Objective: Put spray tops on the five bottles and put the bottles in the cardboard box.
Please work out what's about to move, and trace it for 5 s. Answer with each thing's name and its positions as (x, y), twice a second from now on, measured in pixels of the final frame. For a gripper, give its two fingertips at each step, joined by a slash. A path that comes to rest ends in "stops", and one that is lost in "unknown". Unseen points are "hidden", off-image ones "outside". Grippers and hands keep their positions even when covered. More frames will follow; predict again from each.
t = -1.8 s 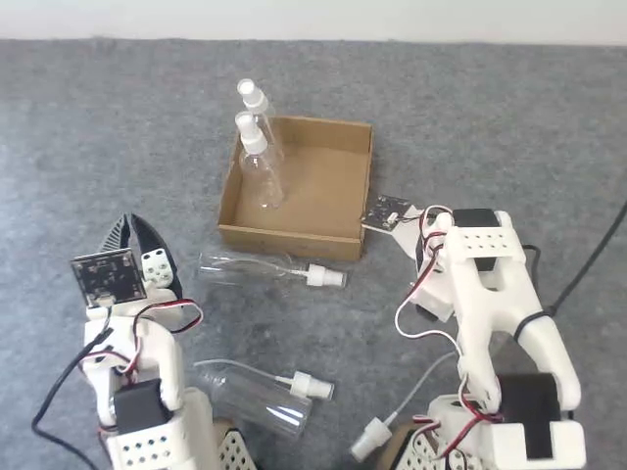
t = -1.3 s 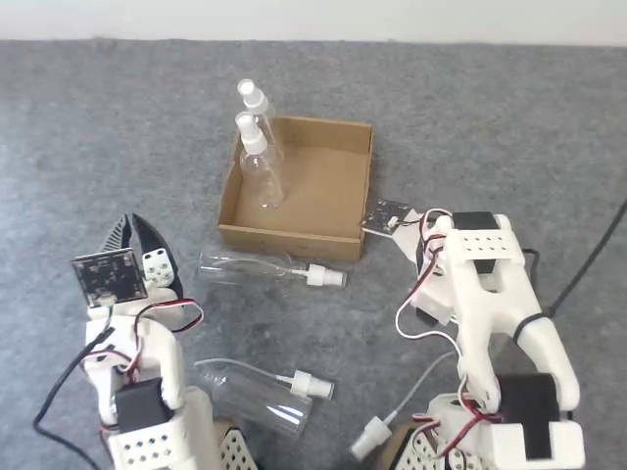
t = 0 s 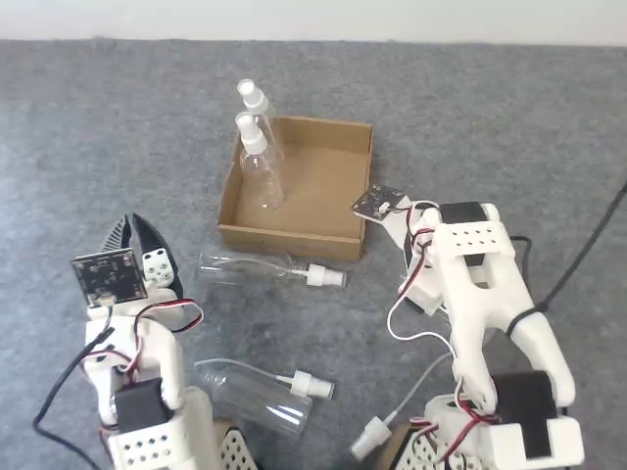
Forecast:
clear open bottle: (465, 313) (463, 311) (463, 311) (453, 299) (440, 288) (450, 282) (465, 276) (493, 262) (505, 259) (517, 262) (529, 265)
left gripper: (125, 214)/(132, 213) (125, 214)/(132, 213) (125, 214)/(132, 213) (125, 214)/(132, 213) (125, 214)/(132, 213) (146, 212)/(153, 211) (171, 209)/(179, 209) (223, 234)/(234, 236) (255, 287)/(269, 299) (291, 333)/(308, 353) (331, 377)/(351, 401)
right gripper: (447, 325)/(478, 295) (446, 323)/(477, 294) (446, 323)/(477, 294) (433, 307)/(469, 283) (418, 287)/(461, 275) (430, 268)/(475, 269) (450, 249)/(494, 264) (490, 224)/(527, 254) (506, 219)/(539, 252) (520, 221)/(551, 255) (535, 223)/(564, 259)

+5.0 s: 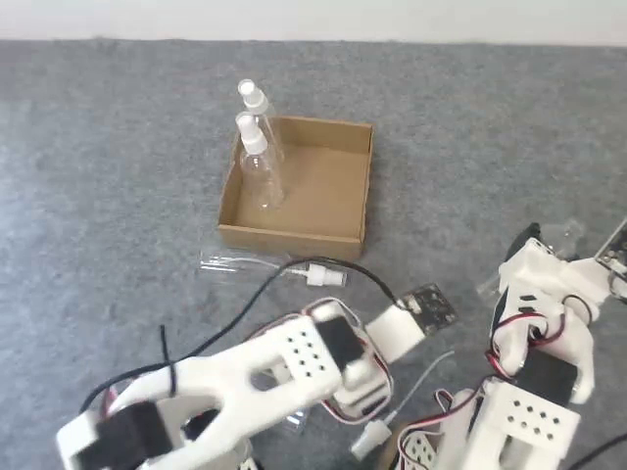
white spray top with curved tube: (393, 412) (393, 412) (386, 404) (376, 380) (365, 355) (355, 330) (338, 296) (325, 269) (325, 269) (325, 269) (334, 270)
white spray top with tube: (279, 378) hidden (279, 378) (276, 371) (273, 365) (269, 358) stops
left gripper: (331, 377)/(351, 401) (361, 388)/(380, 413) (372, 396)/(384, 405) (363, 372)/(374, 382) (353, 349)/(363, 358) (343, 325)/(353, 334) (279, 306)/(291, 312) (233, 291)/(248, 296) (260, 294)/(285, 307) (287, 298)/(322, 319) (296, 293)/(328, 317)

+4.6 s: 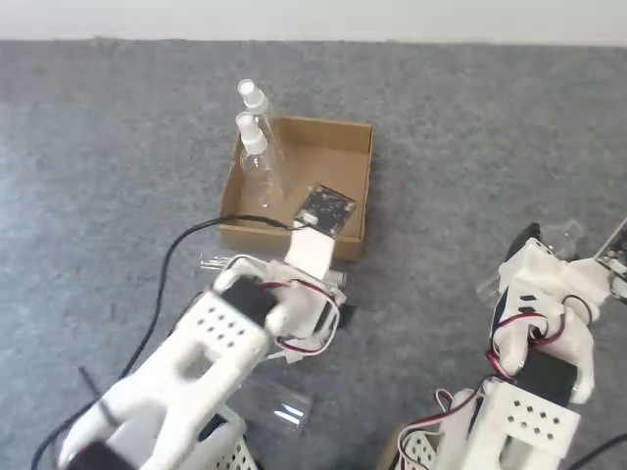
white spray top with curved tube: (325, 269) (336, 271) (346, 272) (355, 273) (356, 272) (354, 271) (356, 272) (368, 260) (348, 221) (274, 171) (155, 170)
left gripper: (292, 299)/(329, 321) (297, 291)/(328, 316) (302, 284)/(326, 311) (306, 277)/(325, 305) (309, 276)/(328, 302) (319, 276)/(334, 298) (326, 280)/(340, 297) (330, 275)/(344, 291) (306, 250)/(323, 263) (241, 220)/(262, 228) (150, 220)/(172, 217)

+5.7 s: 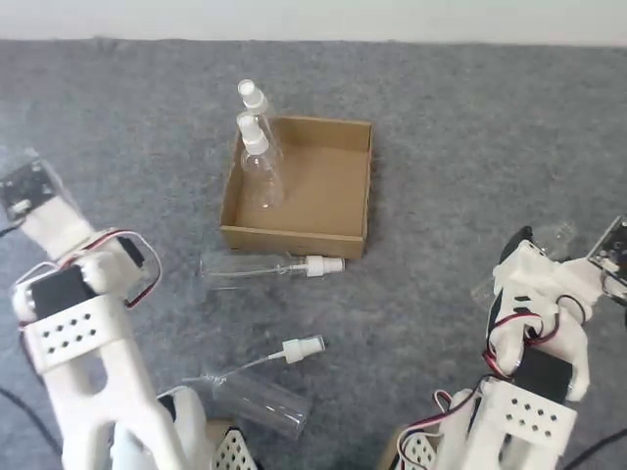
white spray top with curved tube: (92, 227) (67, 255) (75, 260) (83, 263) stops
left gripper: (106, 259)/(124, 247) (101, 276)/(116, 260) (107, 279)/(120, 259) (110, 280)/(123, 248) (110, 283)/(123, 254) (100, 284)/(118, 257) (80, 275)/(109, 256) (54, 260)/(89, 261) (56, 247)/(85, 264) (69, 241)/(86, 267) (89, 247)/(100, 280)

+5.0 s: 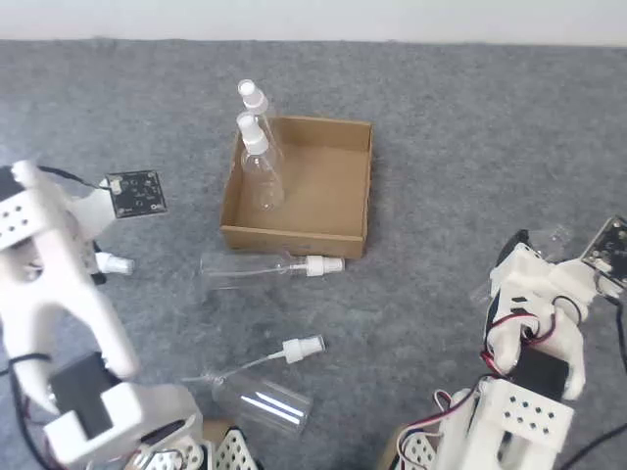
white spray top with curved tube: (85, 262) (85, 262) (84, 264) (81, 270) (78, 276) (77, 279) (71, 277) (65, 274) (55, 263) (54, 249) (55, 239)
left gripper: (89, 247)/(100, 280) (99, 248)/(107, 278) (108, 251)/(115, 279) (113, 253)/(121, 277) (115, 254)/(122, 274) (112, 258)/(120, 277) (105, 255)/(114, 273) (97, 250)/(107, 268) (79, 234)/(95, 249) (61, 211)/(82, 222) (51, 199)/(75, 203)

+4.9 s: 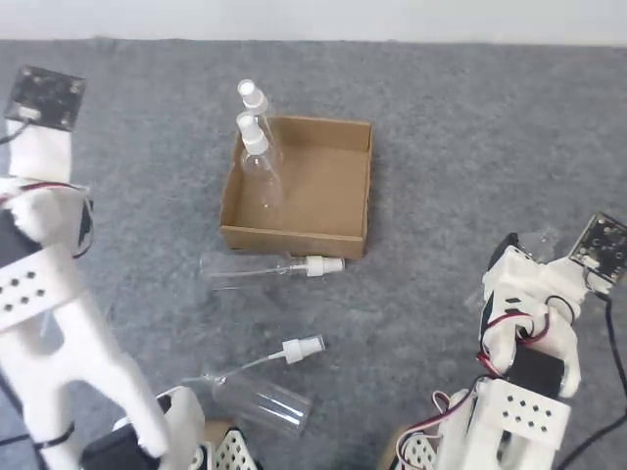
clear open bottle: (512, 274) (512, 274) (512, 274) (512, 274) (512, 274) (512, 274) (505, 264) (495, 251) (465, 240) (403, 251) (352, 271)
white spray top with curved tube: (54, 241) (59, 230) (65, 218) (107, 207) (152, 206) (164, 215) (165, 221) (166, 226) (167, 229) (166, 226) (162, 219)
left gripper: (52, 201)/(75, 207) (50, 190)/(75, 190) (45, 178)/(70, 171) (74, 164)/(98, 150) (117, 165)/(142, 151) (121, 183)/(148, 167) (121, 195)/(147, 179) (121, 205)/(147, 188) (121, 211)/(147, 193) (119, 210)/(146, 191) (111, 207)/(140, 185)
right gripper: (514, 232)/(549, 265) (514, 232)/(549, 265) (514, 232)/(549, 265) (514, 232)/(549, 265) (514, 232)/(549, 265) (514, 232)/(549, 265) (499, 224)/(538, 249) (479, 213)/(524, 229) (437, 210)/(488, 209) (367, 235)/(417, 212) (318, 267)/(360, 234)

